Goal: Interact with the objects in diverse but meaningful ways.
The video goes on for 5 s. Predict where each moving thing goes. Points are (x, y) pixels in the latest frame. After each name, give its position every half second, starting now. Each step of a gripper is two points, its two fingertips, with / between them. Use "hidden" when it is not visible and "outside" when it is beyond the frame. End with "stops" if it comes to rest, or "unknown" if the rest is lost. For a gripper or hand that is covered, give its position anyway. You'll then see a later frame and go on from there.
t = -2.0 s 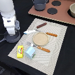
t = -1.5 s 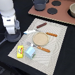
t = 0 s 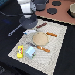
gray frying pan: (28, 22) (34, 19) (38, 16) (41, 14) (42, 14) (40, 14) (43, 13) (46, 11) (46, 12) (47, 11) (49, 10)
gripper: (29, 16)/(29, 16) (34, 13)/(34, 13) (38, 11)/(38, 11) (40, 9)/(40, 9) (42, 8)/(42, 8) (41, 9)/(41, 9) (44, 7)/(44, 7) (47, 6)/(47, 6) (48, 6)/(48, 6) (48, 6)/(48, 6) (51, 4)/(51, 3)

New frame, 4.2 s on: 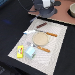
gray frying pan: (46, 12) (48, 11) (50, 9) (52, 7) (54, 6) (55, 5) (55, 5) (54, 6) (54, 7) (53, 10) (53, 9)
gripper: (48, 6)/(48, 6) (49, 5)/(49, 5) (52, 3)/(52, 3) (54, 1)/(54, 1) outside outside outside outside (56, 1)/(56, 1) (56, 5)/(56, 5) (56, 5)/(56, 5)

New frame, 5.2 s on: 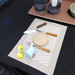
gripper: (56, 4)/(56, 4) (58, 4)/(58, 4) (58, 5)/(58, 5) (57, 5)/(58, 5) (57, 6)/(57, 4) (57, 3)/outside outside outside (57, 3)/outside (55, 10)/(56, 4) (52, 17)/(50, 11)

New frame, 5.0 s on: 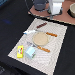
brown toy sausage: (42, 25) (42, 25) (41, 25) (40, 24) (41, 24) (43, 21) (45, 19) (46, 18) (42, 23) (34, 28) (29, 30)
gripper: (52, 17)/(50, 11) (48, 22)/(46, 15) (45, 25)/(42, 18) (44, 25)/(42, 20) (44, 23)/(43, 22) (46, 20)/(45, 19) (50, 14)/(49, 13) (51, 16)/(50, 15) (46, 22)/(45, 21) (38, 27)/(38, 25) (32, 31)/(32, 29)

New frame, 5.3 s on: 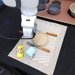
brown toy sausage: (26, 32) (21, 33) (18, 35) (16, 36) (15, 37) stops
gripper: (29, 32)/(29, 30) (25, 34)/(25, 32) (21, 35)/(21, 33) (18, 35)/(18, 34) (16, 36)/(19, 30) (25, 33)/(26, 25) (30, 33)/(30, 25) (30, 33)/(30, 25) (29, 35)/(30, 27) (29, 35)/(30, 27) (29, 33)/(30, 29)

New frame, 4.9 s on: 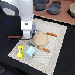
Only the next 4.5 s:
white and blue toy fish: hidden hidden hidden (38, 15) (44, 7) (47, 2) (48, 1) (50, 0) (51, 0) (52, 0)
gripper: (29, 33)/(30, 29) (30, 31)/(30, 29) (32, 24)/(32, 22) (39, 14)/(38, 12) (44, 6)/(44, 4) (47, 2)/outside outside outside outside outside

